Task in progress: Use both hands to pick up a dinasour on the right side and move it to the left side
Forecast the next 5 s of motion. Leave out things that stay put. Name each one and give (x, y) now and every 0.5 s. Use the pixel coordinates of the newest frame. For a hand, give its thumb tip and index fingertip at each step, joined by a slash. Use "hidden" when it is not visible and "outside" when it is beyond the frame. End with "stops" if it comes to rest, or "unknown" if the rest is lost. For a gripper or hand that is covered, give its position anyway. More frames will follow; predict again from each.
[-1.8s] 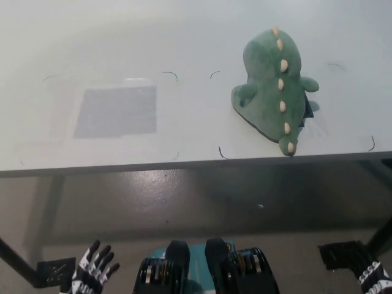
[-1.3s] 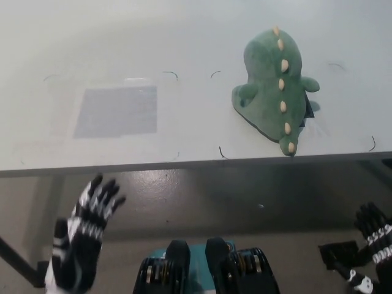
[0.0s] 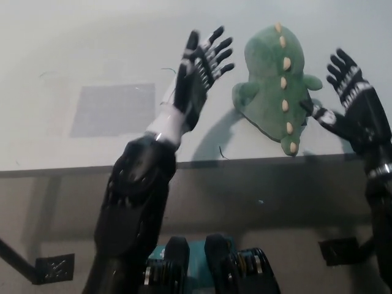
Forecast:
green plush dinosaur: (274, 89) (274, 89) (274, 89) (274, 89) (274, 89) (274, 89) (274, 89) (271, 86) (274, 82) (276, 81) (268, 83)
left robot hand: (195, 32)/(222, 28) (224, 9)/(239, 20) (217, 7)/(229, 20) (211, 25)/(222, 39) (214, 48)/(225, 63) (222, 67)/(232, 83) (223, 75)/(232, 90) (232, 73)/(238, 90) (244, 70)/(248, 89) (248, 71)/(252, 90) (238, 76)/(243, 93)
right robot hand: (301, 103)/(339, 50) (269, 89)/(308, 35) (293, 83)/(333, 32) (302, 89)/(343, 40) (300, 98)/(341, 49) (290, 113)/(329, 65) (285, 123)/(322, 79) (272, 119)/(310, 78) (267, 113)/(308, 74) (268, 115)/(309, 74) (256, 123)/(301, 80)

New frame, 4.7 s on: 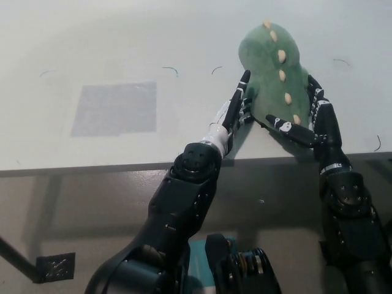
green plush dinosaur: (276, 81) (262, 84) (230, 89) (184, 93) (132, 102) (91, 115) (86, 116) (87, 113) (90, 103) (98, 96) (105, 87)
left robot hand: (247, 71)/(251, 90) (232, 79)/(238, 95) (197, 89)/(204, 102) (146, 97)/(156, 107) (91, 115)/(100, 115) (50, 138)/(61, 134) (46, 141)/(58, 136) (45, 137)/(59, 132) (48, 125)/(63, 124) (31, 130)/(51, 124) (13, 146)/(40, 133)
right robot hand: (266, 117)/(308, 75) (249, 126)/(296, 83) (215, 137)/(260, 97) (167, 148)/(207, 105) (124, 164)/(159, 113) (89, 181)/(115, 119) (87, 182)/(112, 121) (88, 176)/(113, 117) (91, 162)/(116, 104) (125, 136)/(151, 76) (157, 132)/(182, 71)

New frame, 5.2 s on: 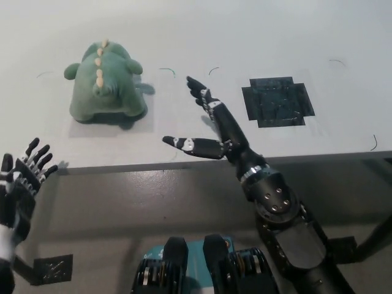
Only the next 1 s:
left robot hand: (8, 154)/(37, 139) (18, 186)/(48, 165) (30, 205)/(58, 181)
right robot hand: (163, 139)/(187, 77) (211, 170)/(239, 105) (238, 196)/(268, 134)

